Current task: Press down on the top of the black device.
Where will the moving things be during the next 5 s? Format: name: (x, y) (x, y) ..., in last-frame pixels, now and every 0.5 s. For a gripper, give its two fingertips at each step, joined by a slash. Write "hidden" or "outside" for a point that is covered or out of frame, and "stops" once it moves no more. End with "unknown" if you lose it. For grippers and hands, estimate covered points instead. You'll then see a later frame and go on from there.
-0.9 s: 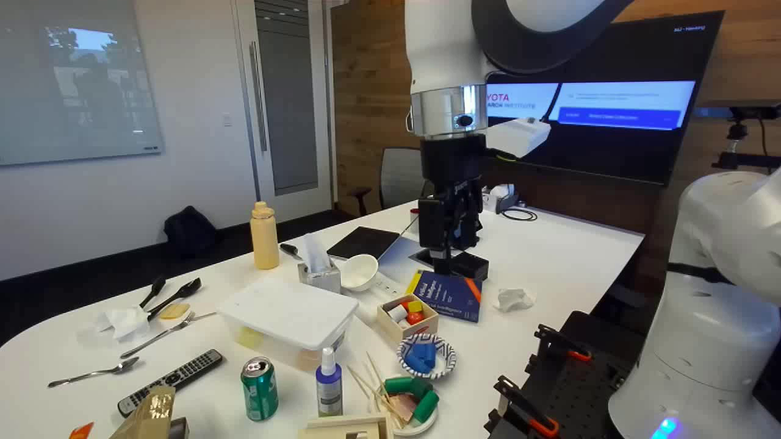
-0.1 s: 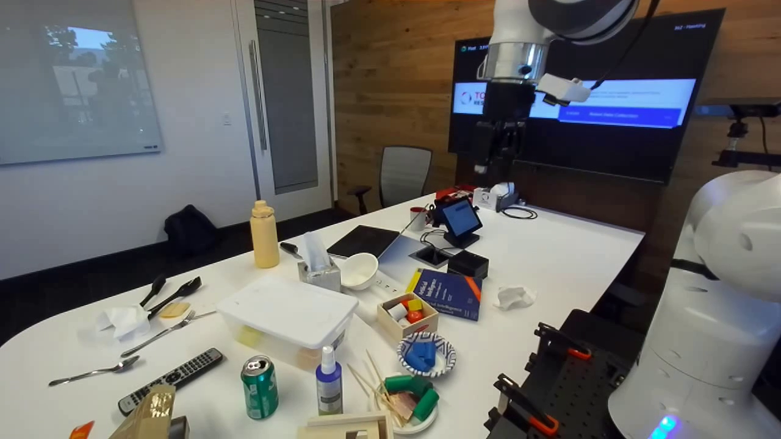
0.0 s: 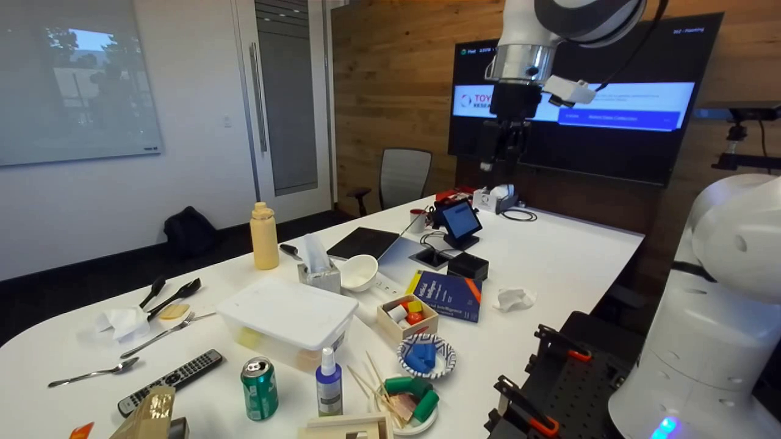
gripper: (505, 175)/(485, 182) (550, 157)/(533, 159) (551, 157)/(534, 159) (525, 169)/(510, 173) (500, 189)/(486, 194) (499, 217)/(484, 223) (488, 243)/(479, 247) (473, 248)/(472, 248) (462, 257)/(461, 257) (459, 261)/(459, 261) (460, 263)/(460, 263)

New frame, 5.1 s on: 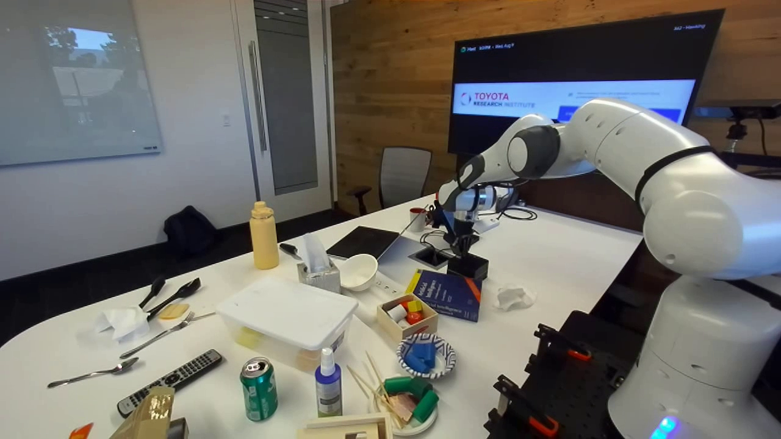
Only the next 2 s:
gripper: (460, 263)/(460, 263) (460, 263)/(460, 263) (456, 253)/(456, 253) (453, 228)/(451, 230) (444, 224)/(435, 229)

